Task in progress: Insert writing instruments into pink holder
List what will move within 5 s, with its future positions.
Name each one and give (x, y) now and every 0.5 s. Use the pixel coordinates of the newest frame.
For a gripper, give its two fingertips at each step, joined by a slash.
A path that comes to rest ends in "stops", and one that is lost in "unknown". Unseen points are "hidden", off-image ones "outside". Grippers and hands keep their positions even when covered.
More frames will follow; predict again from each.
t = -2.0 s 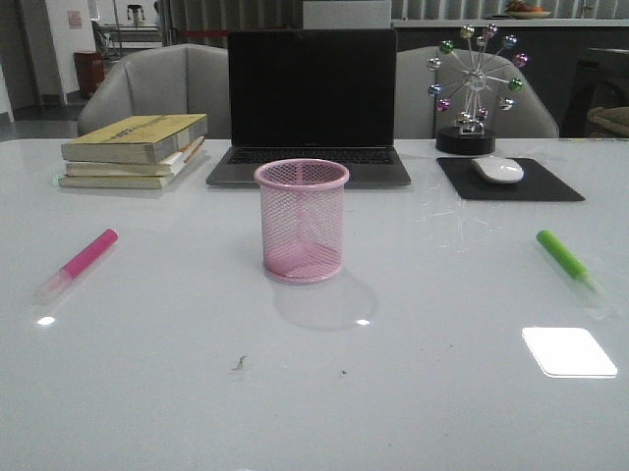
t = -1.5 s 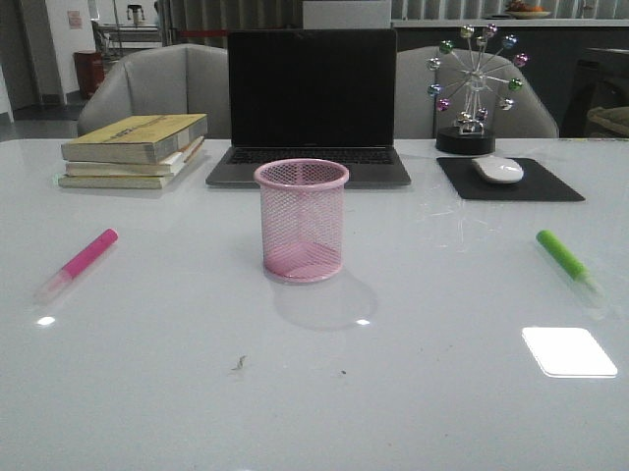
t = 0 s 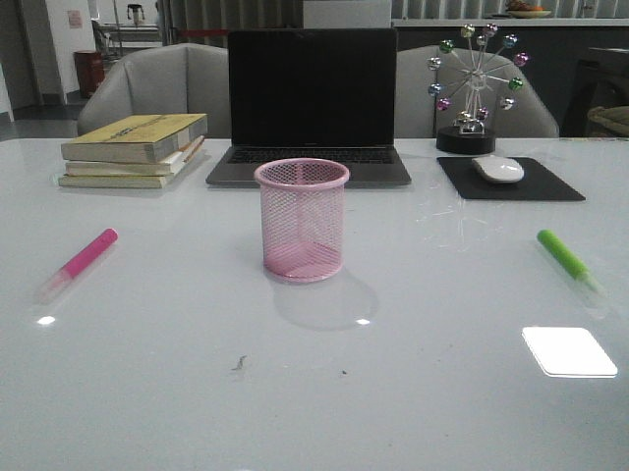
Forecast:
green highlighter pen: (571, 262) (571, 262) (571, 262) (571, 262) (571, 262) (571, 262) (573, 262) (577, 260) (576, 262) (548, 202) (401, 53)
robot's right gripper: outside outside outside outside outside (593, 170)/outside (565, 226)/(600, 227) (558, 251)/(592, 252) (557, 264)/(587, 266) (525, 206)/(551, 208) outside

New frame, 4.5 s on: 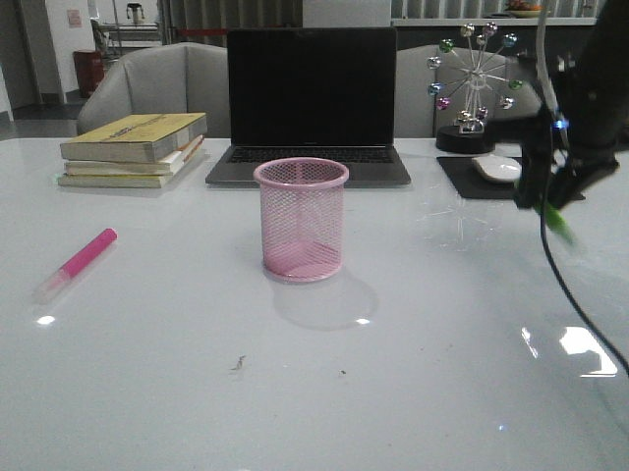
green highlighter pen: (552, 215) (409, 56) (324, 70) (304, 152) (296, 201) (305, 204) stops
robot's left gripper: outside outside outside outside outside outside outside outside outside (29, 125)/(79, 124) (49, 206)/(95, 206)
robot's right gripper: (529, 218)/(556, 220) outside (285, 81)/(311, 81) (264, 112)/(289, 111) (262, 146)/(304, 143) outside outside outside outside outside outside

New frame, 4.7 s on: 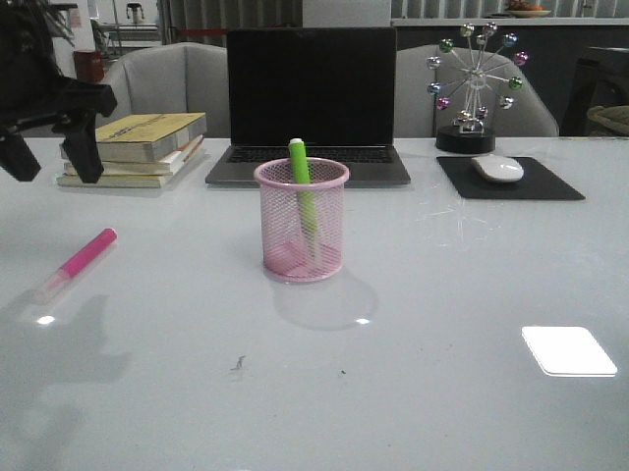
pink highlighter pen: (77, 265) (77, 265) (77, 265) (77, 265) (75, 265) (82, 233) (156, 66) (254, 6) (306, 37) (303, 100) (291, 187)
robot's left gripper: (39, 174)/(88, 174) (56, 213)/(102, 213) (65, 238)/(110, 238) (66, 247)/(110, 247) (71, 258)/(103, 258) (86, 246)/(105, 246) (163, 4)/(181, 1) outside (306, 13)/(326, 3) (307, 84)/(326, 77) (289, 132)/(314, 125)

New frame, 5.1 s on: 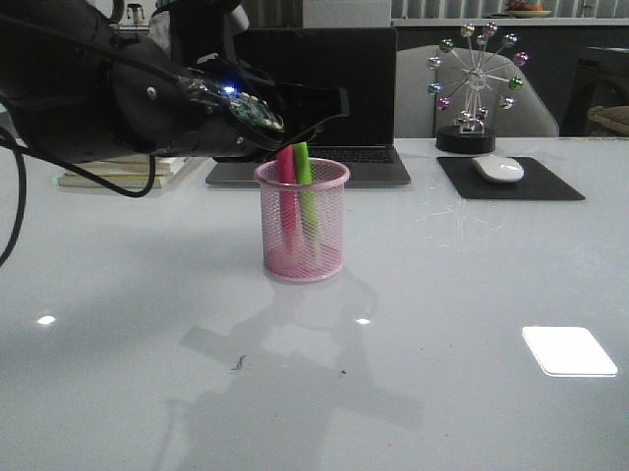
robot's left gripper: (285, 133)/(319, 124) (270, 56)/(314, 46) outside outside outside outside stops

